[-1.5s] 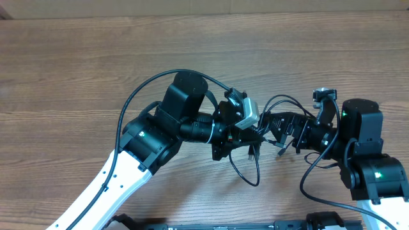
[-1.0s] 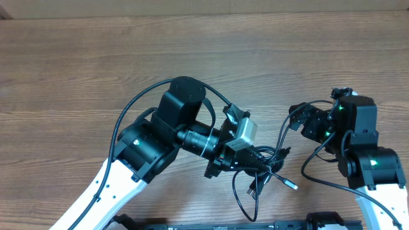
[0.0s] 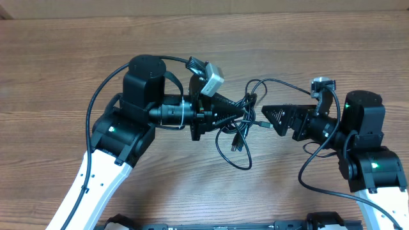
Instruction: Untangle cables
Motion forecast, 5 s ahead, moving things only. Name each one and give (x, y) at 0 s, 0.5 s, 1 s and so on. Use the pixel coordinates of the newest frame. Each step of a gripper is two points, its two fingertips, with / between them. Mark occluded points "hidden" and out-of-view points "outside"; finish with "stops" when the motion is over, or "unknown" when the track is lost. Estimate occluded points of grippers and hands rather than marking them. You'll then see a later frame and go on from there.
tangled black cable bundle: (245, 121) (244, 125) (244, 128) (244, 131) (246, 134) (248, 136) (250, 134) (252, 129) (253, 124) (253, 128) (253, 131)
robot's left gripper: (243, 113)/(243, 113) (237, 119)/(237, 119) (233, 126)/(233, 126) (235, 129)/(235, 129) (240, 134)/(240, 134) (241, 134)/(241, 135) (241, 134)/(241, 135) (243, 133)/(243, 134) (247, 130)/(247, 131) (248, 137)/(248, 137) (249, 132)/(249, 132)
robot's right gripper: (263, 110)/(282, 107) (257, 118)/(267, 108) (256, 125)/(260, 112) (257, 132)/(257, 116) (258, 134)/(257, 122) (258, 128)/(257, 127) (259, 122)/(259, 122) (260, 110)/(260, 110) (262, 101)/(262, 101) (282, 80)/(282, 80) (273, 97)/(278, 94)

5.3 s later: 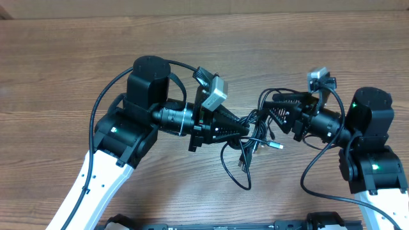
tangled black cable bundle: (253, 131) (244, 123) (249, 130) (250, 132) (252, 130) (261, 136) (261, 133) stops
robot's left gripper: (249, 131)/(249, 132) (237, 121)/(237, 121) (241, 128)/(241, 128) (245, 131)/(245, 132) (243, 128)/(243, 128) (252, 134)/(252, 134) (251, 131)/(251, 131) (252, 128)/(252, 128) stops
robot's right gripper: (264, 104)/(272, 98) (259, 113)/(265, 104) (258, 118)/(261, 108) (259, 116)/(259, 116) (260, 119)/(260, 119) (261, 120)/(261, 120) (260, 110)/(260, 110) (265, 107)/(265, 107) (267, 105)/(267, 105) (268, 105)/(268, 105) (276, 107)/(276, 107)

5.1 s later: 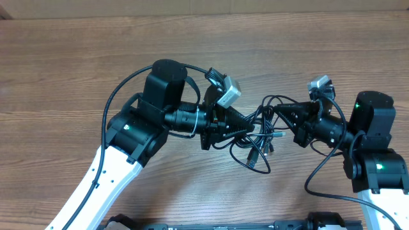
robot's left gripper: (254, 128)/(254, 128) (247, 121)/(247, 122) (239, 123)/(239, 124) (242, 127)/(242, 127) (248, 132)/(248, 132) (252, 135)/(252, 135) (257, 134)/(257, 134) (261, 136)/(261, 136) (266, 133)/(266, 133) (270, 138)/(270, 138) (272, 144)/(272, 145)
robot's right gripper: (276, 108)/(276, 108) (266, 116)/(286, 103) (268, 120)/(279, 106) (268, 122)/(278, 107) (268, 121)/(279, 107) (268, 120)/(279, 107) (268, 117)/(279, 106) (268, 116)/(279, 104) (268, 113)/(278, 103) (269, 108)/(281, 98) (271, 104)/(286, 99)

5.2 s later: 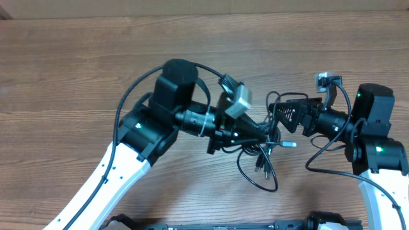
tangled black cable bundle: (265, 138) (258, 137) (260, 145) (262, 140) (267, 115) (274, 95) (285, 98) (285, 101) (283, 108) (279, 108) (275, 105)
robot's left gripper: (266, 137)/(266, 137) (255, 138)/(255, 138) (251, 150)/(251, 150) (254, 142)/(254, 142) (263, 101)/(263, 101) (263, 84)/(263, 84) (281, 92)/(281, 92) (282, 97)/(282, 97) (283, 118)/(283, 119) (280, 130)/(280, 130) (279, 132)/(279, 132)
robot's right gripper: (271, 107)/(285, 103) (275, 122)/(293, 108) (272, 136)/(283, 114) (273, 132)/(287, 118) (275, 129)/(293, 118) (270, 144)/(281, 124) (269, 148)/(279, 125) (269, 148)/(278, 125) (269, 149)/(278, 126) (269, 149)/(278, 126) (269, 143)/(282, 121)

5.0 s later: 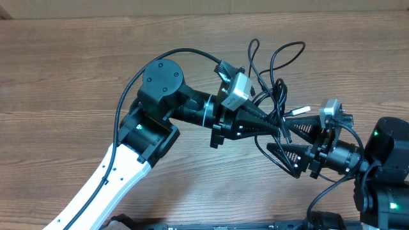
tangled black cable bundle: (275, 105) (284, 121) (265, 112) (262, 122) (262, 128) (261, 134) (259, 138) (259, 138) (262, 138) (264, 131) (268, 126)
robot's left gripper: (279, 132)/(279, 132) (283, 131)/(283, 132) (264, 114)/(264, 115) (257, 128)/(257, 129) (255, 132)/(255, 133) (255, 133)/(255, 133) (258, 137)/(258, 137) (251, 121)/(251, 121) (266, 120)/(266, 120) (265, 114)/(265, 114) (266, 115)/(266, 115)
robot's right gripper: (269, 143)/(282, 121) (270, 141)/(283, 120) (273, 135)/(286, 121) (279, 125)/(297, 117) (276, 124)/(292, 111) (272, 141)/(281, 113) (274, 146)/(275, 130) (274, 140)/(274, 139) (274, 144)/(274, 144) (276, 129)/(276, 129) (285, 116)/(285, 116)

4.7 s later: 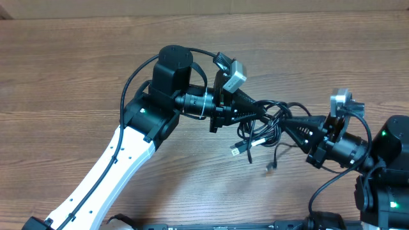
tangled black cable bundle: (265, 127) (270, 125) (275, 125) (279, 123) (280, 123) (278, 125) (275, 129) (272, 133) (259, 118) (262, 123) (265, 131)
robot's left gripper: (265, 113)/(265, 113) (266, 116)/(266, 116) (273, 125)/(273, 125) (275, 123)/(275, 123) (276, 122)/(276, 122) (276, 121)/(276, 121) (276, 121)/(276, 121) (275, 129)/(276, 129) (257, 104)/(257, 104) (261, 110)/(261, 110) (262, 123)/(262, 123)
robot's right gripper: (280, 120)/(280, 120) (288, 113)/(288, 113) (296, 103)/(296, 103) (303, 101)/(303, 101) (308, 94)/(308, 94) (309, 95)/(309, 95) (318, 95)/(320, 95) (309, 109)/(328, 111) (294, 116)/(309, 116) (280, 121)/(287, 114) (278, 123)/(282, 118)

